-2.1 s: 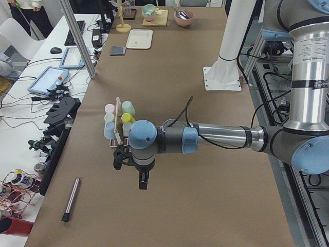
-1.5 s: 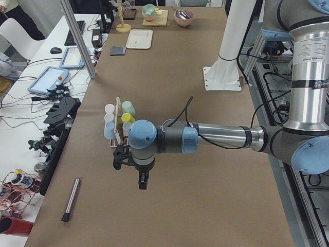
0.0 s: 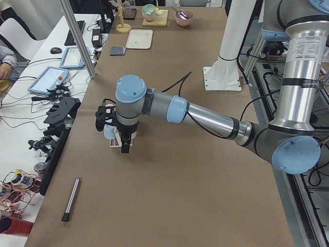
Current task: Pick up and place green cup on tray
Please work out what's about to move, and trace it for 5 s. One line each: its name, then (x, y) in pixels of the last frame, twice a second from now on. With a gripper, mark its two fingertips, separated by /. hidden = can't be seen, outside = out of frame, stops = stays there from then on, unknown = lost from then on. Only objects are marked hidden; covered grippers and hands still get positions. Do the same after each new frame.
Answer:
robot's left gripper: (125, 150)/(127, 131) (123, 134)/(127, 117) (136, 108)/(141, 95) (142, 92)/(151, 85) (137, 77)/(151, 80) (141, 73)/(154, 82) (146, 78)/(155, 89) (147, 93)/(154, 103) (146, 96)/(152, 105) (141, 96)/(147, 106) (136, 103)/(140, 113)
robot's right gripper: (163, 3)/outside (161, 6)/(160, 2) (154, 14)/(154, 10) (151, 20)/(151, 16) (149, 25)/(149, 21) (150, 28)/(150, 24) (149, 30)/(149, 25) (149, 31)/(149, 26) (148, 32)/(148, 28) stops

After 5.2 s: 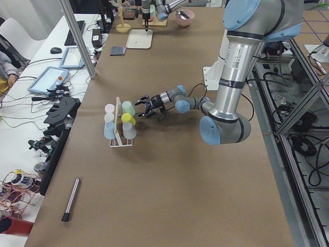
cream rectangular tray: (139, 39) (139, 36) (139, 33) (138, 30) (136, 31) (135, 34) (140, 51) (145, 67) (148, 74) (149, 76) (151, 77)
robot's left gripper: (135, 105)/(139, 115) (134, 104)/(137, 114) (134, 106)/(137, 117) (134, 103)/(136, 113) (131, 102)/(133, 112) (128, 106)/(131, 117) (126, 107)/(129, 117) stops
robot's right gripper: (148, 32)/(148, 31) (148, 31)/(148, 31) (148, 29)/(148, 29) (145, 20)/(145, 20) (144, 14)/(144, 14) (144, 25)/(144, 25) (151, 43)/(151, 43) (156, 56)/(156, 55) (157, 62)/(157, 62) (159, 64)/(159, 64) (160, 65)/(160, 65)

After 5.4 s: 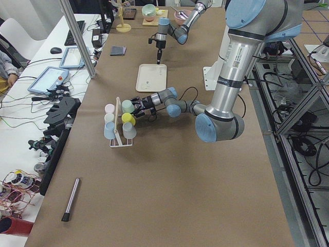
pale green cup: (129, 107) (128, 105) (128, 103) (127, 101) (127, 100) (128, 97) (129, 93) (130, 89) (132, 85) (134, 82) (138, 81)
robot's left gripper: (126, 107)/(128, 115) (125, 105)/(127, 113) (125, 102)/(127, 111) (126, 102)/(127, 111) (126, 100)/(127, 109) (126, 96)/(127, 105) (127, 93)/(127, 102) (127, 85)/(128, 95) (129, 79)/(129, 91) (132, 74)/(132, 86) (134, 71)/(137, 82)
robot's right gripper: (159, 65)/(159, 64) (154, 56)/(155, 54) (147, 41)/(148, 38) (149, 29)/(149, 25) (157, 14)/(155, 9) (167, 5)/outside stops

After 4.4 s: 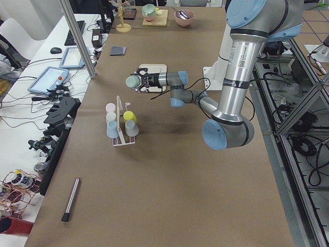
pale green cup: (133, 82) (137, 81) (141, 80) (145, 78) (151, 76) (154, 74) (155, 70) (155, 70) (155, 70) (153, 71) (150, 72)
robot's left gripper: (131, 75)/(132, 88) (134, 70)/(136, 82) (136, 71)/(141, 81) (143, 73)/(149, 78) (148, 70)/(155, 72) (149, 72)/(155, 72) (149, 67)/(155, 65) (149, 67)/(154, 64) (149, 68)/(154, 65) (147, 67)/(152, 65) (143, 68)/(148, 65)

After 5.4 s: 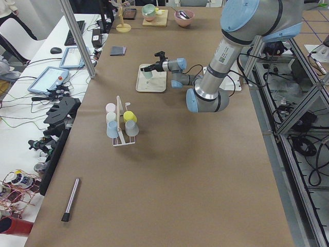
robot's left gripper: (142, 70)/(147, 68) (142, 71)/(147, 69) (142, 71)/(148, 69) (143, 73)/(148, 69) (145, 73)/(150, 69) (145, 72)/(150, 67) (145, 68)/(150, 62) (141, 64)/(147, 58) (134, 70)/(140, 63) (122, 76)/(127, 66) (109, 104)/(116, 92)

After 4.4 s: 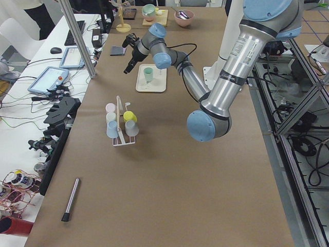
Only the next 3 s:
robot's left gripper: (125, 73)/(130, 64) (111, 97)/(117, 85) (102, 134)/(111, 120) (110, 159)/(118, 141) (126, 175)/(132, 156) (136, 182)/(140, 163) (149, 185)/(152, 165)

